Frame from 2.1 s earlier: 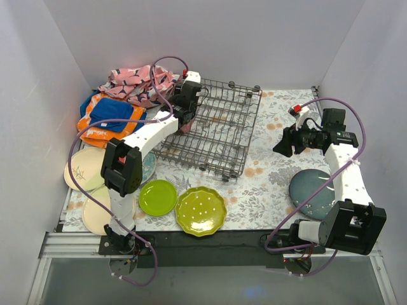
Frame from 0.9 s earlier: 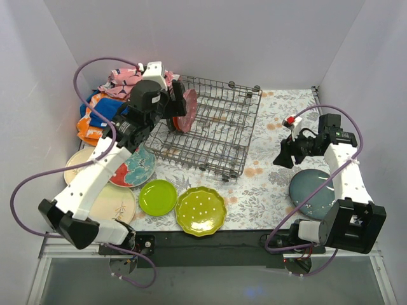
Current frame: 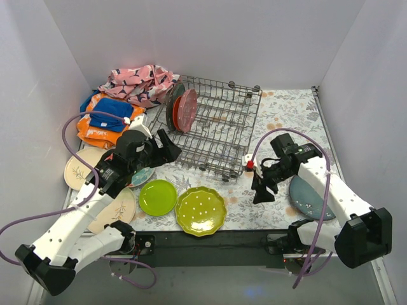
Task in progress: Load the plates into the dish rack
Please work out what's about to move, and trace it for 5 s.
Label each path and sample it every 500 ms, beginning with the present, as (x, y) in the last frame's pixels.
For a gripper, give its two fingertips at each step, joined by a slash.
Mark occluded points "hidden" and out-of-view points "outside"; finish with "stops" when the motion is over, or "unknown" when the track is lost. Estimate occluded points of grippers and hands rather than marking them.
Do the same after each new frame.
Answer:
green polka-dot plate: (201, 211) (201, 211) (201, 211) (201, 211) (201, 211) (200, 211) (198, 210) (197, 208) (197, 205) stops
robot's left gripper: (163, 154)/(180, 149) (162, 161)/(179, 155) (156, 167)/(172, 160) (155, 169)/(171, 161) (162, 176)/(176, 167) (167, 182)/(180, 172) (170, 190)/(183, 178) (172, 203)/(185, 190) (175, 216)/(187, 202) (181, 212)/(191, 199) (182, 207)/(185, 203)
robot's right gripper: (253, 203)/(251, 189) (247, 219)/(240, 205) (234, 222)/(227, 209) (223, 215)/(218, 201) (228, 229)/(218, 216) (223, 230)/(216, 224) (216, 225)/(216, 225) (218, 224)/(218, 224) (217, 219)/(217, 219) (205, 215)/(205, 215) (203, 219)/(203, 219)

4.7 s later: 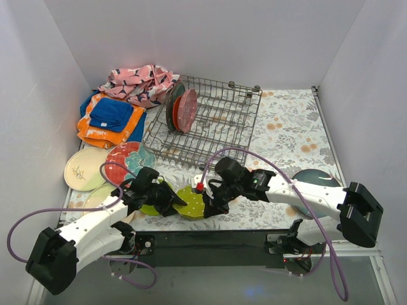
green polka-dot plate: (197, 202) (198, 203) (203, 195) (202, 199) (207, 193) (214, 177) (210, 153) (206, 129) (201, 107) (192, 102) (192, 103)
robot's left gripper: (182, 211)/(186, 204) (182, 207)/(184, 204) (183, 198)/(186, 195) (182, 196)/(186, 194) (187, 187)/(191, 186) (194, 169)/(198, 169) (196, 151)/(200, 151) (192, 124)/(196, 124) (186, 100)/(190, 100) (179, 95)/(184, 96) (188, 96)/(193, 98)
robot's right gripper: (203, 216)/(203, 216) (202, 220)/(202, 219) (205, 199)/(202, 183) (219, 181)/(219, 165) (233, 166)/(236, 151) (234, 169)/(238, 156) (246, 151)/(253, 139) (252, 148)/(260, 136) (253, 147)/(262, 136) (253, 148)/(262, 138) (253, 150)/(262, 140)

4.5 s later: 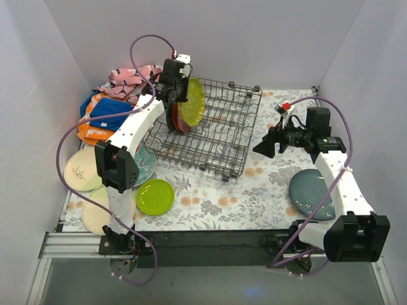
green polka-dot plate: (191, 102) (192, 103) (192, 104) (193, 104) (193, 105) (194, 107) (194, 107) (194, 107) (193, 106) (194, 107) (195, 111)
robot's left gripper: (180, 95)/(184, 96) (188, 96)/(193, 98) (184, 93)/(188, 95) (184, 97)/(188, 98) (186, 96)/(190, 98) (186, 96)/(191, 98) (186, 96)/(191, 97) (185, 95)/(190, 97) (186, 94)/(190, 95) (187, 95)/(191, 97) (188, 99)/(193, 101)

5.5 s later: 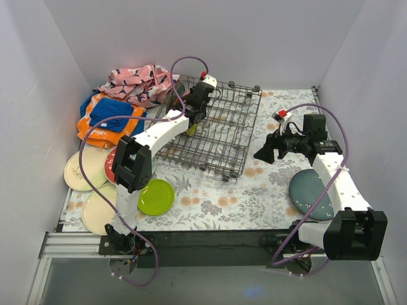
dark teal plate: (316, 194) (316, 194) (316, 194) (316, 194) (316, 194) (316, 194) (316, 194) (315, 196) (307, 208) (292, 201) (271, 198)
robot's left gripper: (188, 104)/(192, 106) (185, 100)/(194, 104) (184, 89)/(197, 92) (177, 94)/(195, 95) (175, 147)/(191, 145) (182, 157)/(196, 155) (184, 160)/(198, 157) (189, 162)/(202, 159) (192, 169)/(204, 166) (197, 173)/(207, 170) (199, 183)/(208, 179)
robot's right gripper: (254, 155)/(264, 146) (254, 155)/(264, 145) (254, 156)/(264, 147) (265, 164)/(275, 151) (304, 179)/(310, 164) (320, 173)/(322, 158) (322, 177)/(321, 165) (319, 185)/(319, 178) (309, 188)/(309, 188) (294, 178)/(294, 178) (273, 175)/(273, 175)

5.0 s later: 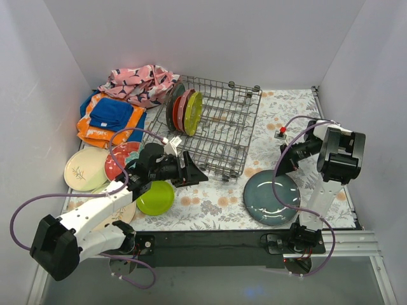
dark teal plate: (272, 198) (262, 202) (256, 205) (252, 206) (248, 206) (245, 207) (234, 205) (220, 182) (213, 132) (207, 104) (203, 99)
robot's left gripper: (199, 182)/(208, 179) (205, 195)/(214, 191) (213, 204)/(223, 202) (216, 207)/(226, 205) (223, 208)/(231, 208) (228, 208)/(229, 208) (216, 207)/(218, 208) (203, 192)/(204, 192) (193, 135)/(196, 135) (192, 108)/(194, 108) (189, 101)/(192, 102)
robot's right gripper: (274, 174)/(274, 174) (264, 178)/(264, 178) (259, 181)/(259, 181) (252, 182)/(252, 182) (250, 181)/(250, 181) (246, 181)/(246, 181) (247, 182)/(246, 175) (258, 155)/(261, 144) (264, 151)/(274, 141) (263, 158)/(273, 149) (262, 159)/(273, 151)

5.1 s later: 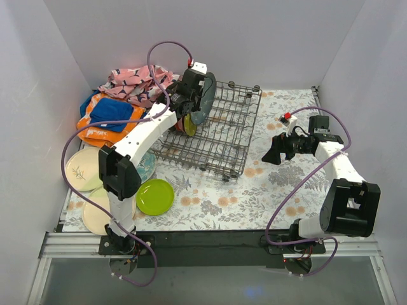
dark teal plate: (203, 99) (202, 101) (202, 104) (203, 107) (204, 109) hidden hidden hidden hidden hidden hidden
robot's left gripper: (189, 102)/(192, 102) (190, 101)/(192, 102) (191, 105)/(193, 105) (191, 104)/(193, 105) (193, 102)/(195, 103) (198, 103)/(201, 104) (200, 106)/(203, 107) (200, 103)/(202, 104) (196, 103)/(198, 104) (196, 111)/(198, 112) (195, 113)/(197, 114)

